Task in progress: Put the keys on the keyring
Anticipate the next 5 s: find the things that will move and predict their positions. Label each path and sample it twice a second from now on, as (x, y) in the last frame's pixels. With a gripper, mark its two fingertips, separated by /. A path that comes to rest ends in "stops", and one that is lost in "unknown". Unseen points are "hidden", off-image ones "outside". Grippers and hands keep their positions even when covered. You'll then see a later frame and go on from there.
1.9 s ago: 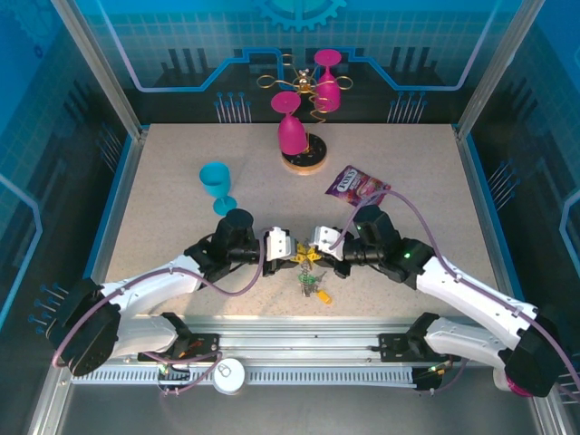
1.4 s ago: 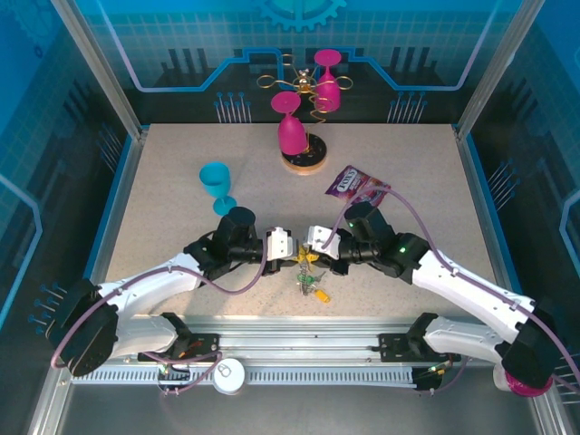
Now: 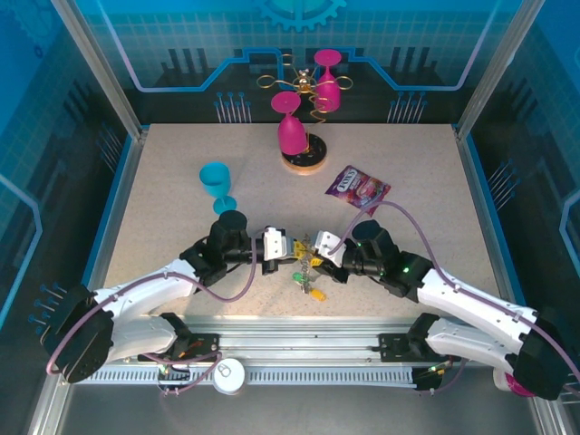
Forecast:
key with green tag: (298, 278) (293, 277) (294, 278) (316, 280) (303, 294) (302, 293) (300, 292) (299, 290) stops
robot's right gripper: (311, 260)/(313, 254) (315, 257)/(315, 256) (313, 262)/(313, 262) (323, 258)/(329, 244) (313, 257)/(315, 251) (315, 255)/(317, 247) (310, 256)/(311, 250) (311, 254)/(311, 254) (311, 256)/(311, 255) (318, 256)/(324, 240) (322, 249)/(328, 241)

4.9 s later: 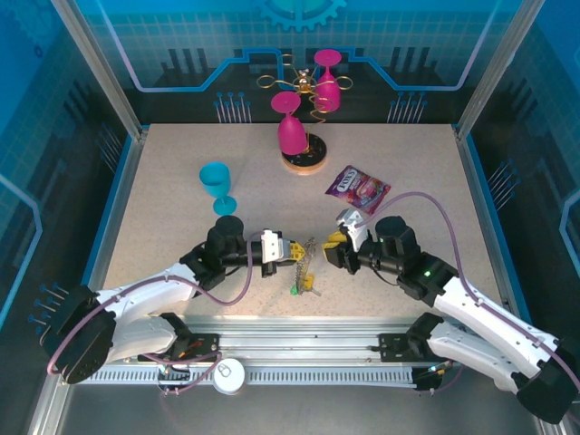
robot's right gripper: (323, 246)/(328, 240) (313, 257)/(319, 248) (311, 253)/(312, 251) (313, 251)/(313, 251) (313, 251)/(320, 243) (317, 252)/(321, 241) (311, 251)/(313, 244) (311, 252)/(312, 247) (311, 249)/(311, 248) (308, 250)/(308, 249) (306, 251)/(306, 249)

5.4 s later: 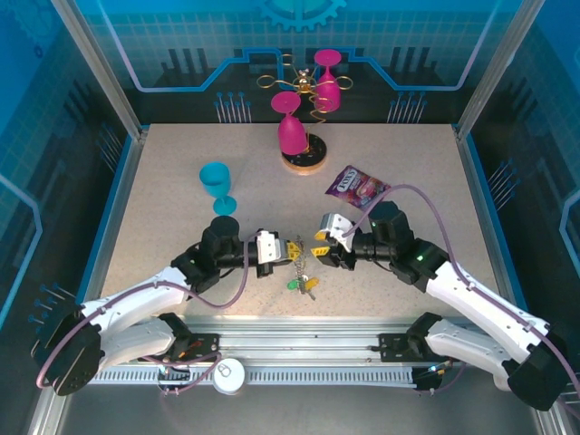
robot's right gripper: (313, 250)/(316, 238) (309, 255)/(311, 250) (308, 254)/(309, 253) (320, 257)/(324, 244) (309, 260)/(312, 250) (308, 256)/(308, 255) (314, 256)/(318, 245) (310, 250)/(312, 243) (307, 247)/(307, 246) (310, 246)/(310, 245) (305, 250)/(305, 249)

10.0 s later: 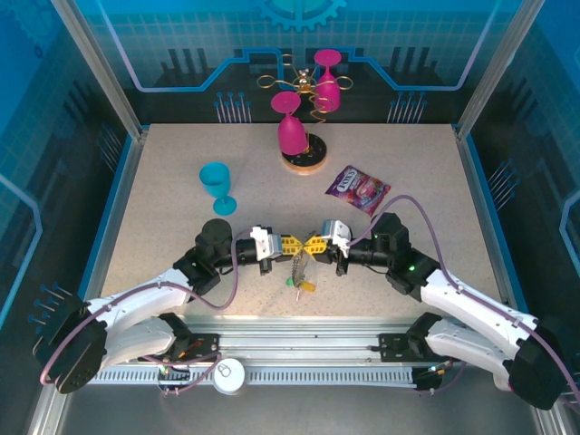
robot's right gripper: (306, 247)/(306, 247) (305, 250)/(306, 249) (307, 255)/(307, 246) (310, 259)/(313, 248) (314, 262)/(318, 247) (308, 258)/(312, 245) (308, 247)/(308, 246) (306, 252)/(306, 251) (312, 257)/(315, 245) (313, 247)/(315, 240) (308, 248)/(310, 242)

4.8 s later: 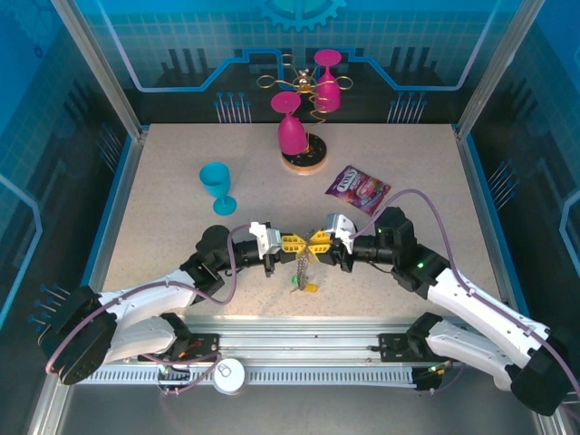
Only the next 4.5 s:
key with green tag: (295, 283) (295, 284) (295, 284) (294, 285) (293, 285) (292, 283) (295, 281) (303, 280) (308, 278) (311, 276)
key with yellow tag: (309, 288) (309, 289) (311, 290) (311, 292) (310, 294) (309, 291) (305, 289) (297, 290) (298, 290) (310, 291)
robot's left gripper: (306, 244)/(306, 245) (306, 244)/(306, 244) (305, 246)/(306, 250) (303, 254)/(303, 255) (302, 253)/(302, 253) (302, 248)/(303, 248) (303, 247)/(303, 247) (304, 250)/(304, 250) (304, 252)/(304, 252) (301, 239)/(305, 258)
robot's right gripper: (310, 248)/(312, 241) (309, 245)/(309, 245) (310, 248)/(310, 248) (306, 255)/(306, 254) (316, 257)/(320, 242) (308, 261)/(312, 248) (310, 252)/(310, 252) (305, 260)/(306, 259) (316, 248)/(317, 247) (317, 244)/(317, 243)

